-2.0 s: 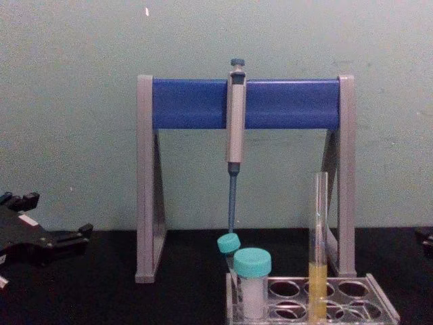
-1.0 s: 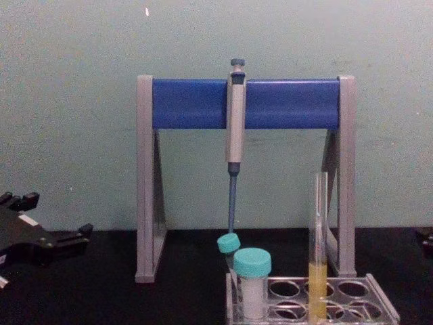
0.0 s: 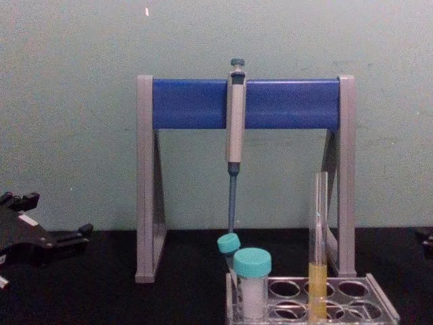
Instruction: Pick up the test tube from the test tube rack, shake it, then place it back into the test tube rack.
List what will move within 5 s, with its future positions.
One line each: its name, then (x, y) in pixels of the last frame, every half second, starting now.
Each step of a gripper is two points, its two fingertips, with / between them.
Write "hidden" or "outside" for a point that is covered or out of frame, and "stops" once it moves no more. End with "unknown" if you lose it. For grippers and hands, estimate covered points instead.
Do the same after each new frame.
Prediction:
robot's right gripper: (421, 233)/outside (422, 233)/outside (426, 238)/outside (411, 245)/outside (370, 250)/(416, 227) (331, 244)/(372, 223) (300, 231)/(340, 215) (287, 231)/(327, 218) (285, 232)/(326, 220) (290, 230)/(321, 221) (301, 227)/(313, 224)

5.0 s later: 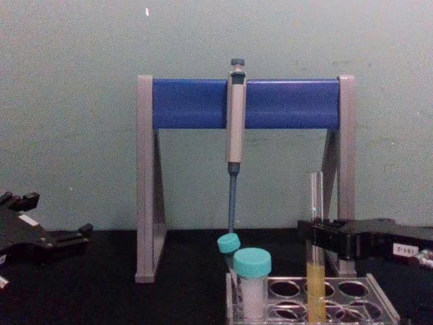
glass test tube with yellow liquid: (316, 253) (316, 252) (318, 248) (325, 224) (332, 182) (331, 156) (346, 158) (386, 167) (344, 183) (328, 159) (347, 156)
robot's right gripper: (301, 227)/(313, 224) (303, 227)/(313, 224) (304, 222)/(314, 219) (314, 195)/(323, 192) (323, 151)/(332, 148) (321, 127)/(331, 125) (337, 129)/(347, 127) (377, 136)/(387, 133) (332, 150)/(342, 146) (318, 130)/(328, 127) (338, 127)/(348, 124)

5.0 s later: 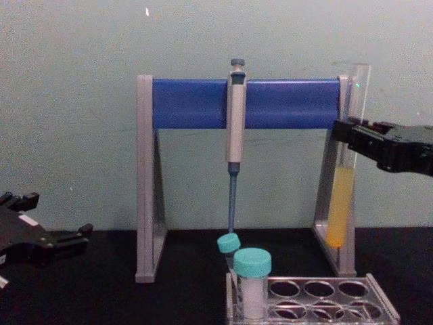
glass test tube with yellow liquid: (347, 156) (368, 160) (361, 176) (333, 181) (336, 172) (339, 162) (346, 162) (357, 169) (357, 178) (310, 174) (311, 154)
robot's right gripper: (338, 127)/(348, 124) (364, 126)/(374, 123) (356, 147)/(365, 144) (303, 148)/(313, 144) (293, 129)/(303, 126) (325, 128)/(335, 125) (335, 130)/(345, 127) (358, 134)/(368, 131) (345, 145)/(355, 142) (299, 142)/(308, 139) (302, 126)/(312, 123)

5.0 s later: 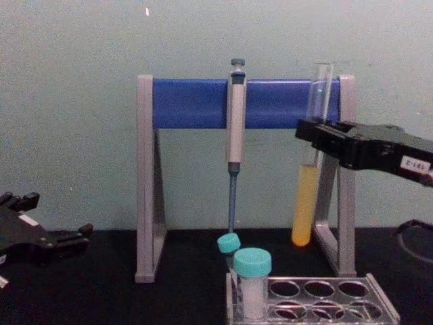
glass test tube with yellow liquid: (311, 154) (324, 155) (337, 155) (346, 159) (340, 175) (334, 191) (330, 205) (327, 217) (326, 234) (324, 251) (323, 256)
robot's right gripper: (302, 126)/(312, 123) (338, 126)/(348, 124) (341, 127)/(351, 124) (336, 128)/(346, 126) (330, 144)/(340, 141) (321, 162)/(331, 158) (320, 172)/(330, 169) (317, 188)/(327, 184) (316, 206)/(326, 202) (314, 225)/(324, 220) (312, 233)/(322, 229)

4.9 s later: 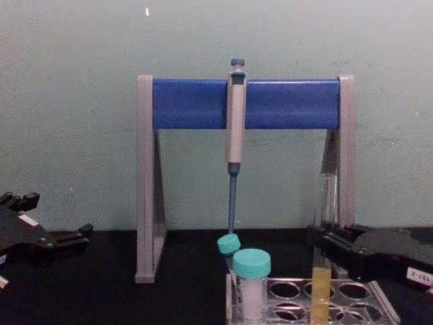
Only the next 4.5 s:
robot's right gripper: (312, 232)/(322, 228) (312, 233)/(322, 229) (300, 237)/(329, 225) (294, 240)/(336, 222) (323, 235)/(366, 215) (391, 242)/outside (399, 282)/outside (387, 307)/outside stops

